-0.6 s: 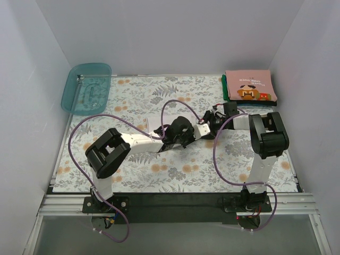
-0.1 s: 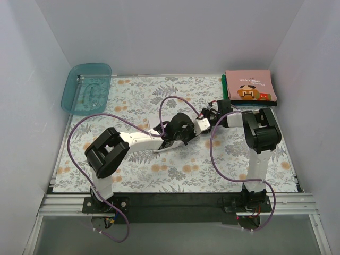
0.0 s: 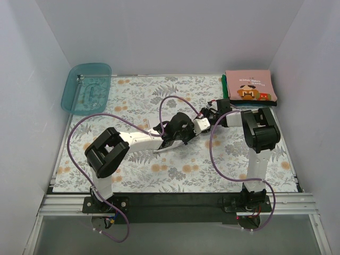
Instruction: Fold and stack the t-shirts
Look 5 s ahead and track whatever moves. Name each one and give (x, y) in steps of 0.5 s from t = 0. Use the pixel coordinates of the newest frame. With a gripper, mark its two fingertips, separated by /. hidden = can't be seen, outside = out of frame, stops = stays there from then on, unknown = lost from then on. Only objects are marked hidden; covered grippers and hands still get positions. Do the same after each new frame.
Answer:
folded white t-shirt: (177, 132) (183, 121) (191, 109) (209, 98) (221, 86) (222, 75) (223, 73) (231, 74) (240, 77) (245, 79) (247, 81)
robot's left gripper: (198, 138)/(198, 138) (198, 136)/(198, 136) (171, 120)/(185, 122) (159, 135)/(174, 135) (157, 136)/(173, 135) (157, 136)/(172, 136) (157, 136)/(172, 136) (156, 137)/(172, 137) (156, 138)/(172, 138) stops
robot's right gripper: (188, 126)/(191, 130) (186, 127)/(186, 127) (196, 95)/(196, 95) (220, 85)/(220, 84) (224, 76)/(225, 76) (228, 65)/(229, 65) (231, 62)/(231, 62) (241, 62)/(241, 62) (251, 68)/(251, 68) (257, 68)/(257, 68) (263, 72)/(263, 72)

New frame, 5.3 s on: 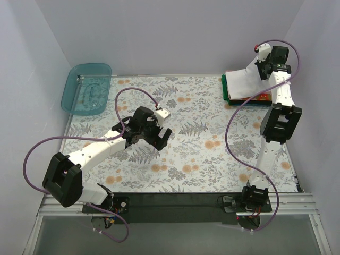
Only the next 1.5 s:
robot's left gripper: (155, 140)/(171, 140) (155, 141)/(171, 140) (146, 123)/(160, 114) (134, 128)/(148, 118)
robot's right gripper: (264, 74)/(264, 74) (261, 75)/(279, 69) (250, 63)/(270, 55) (217, 114)/(232, 107)

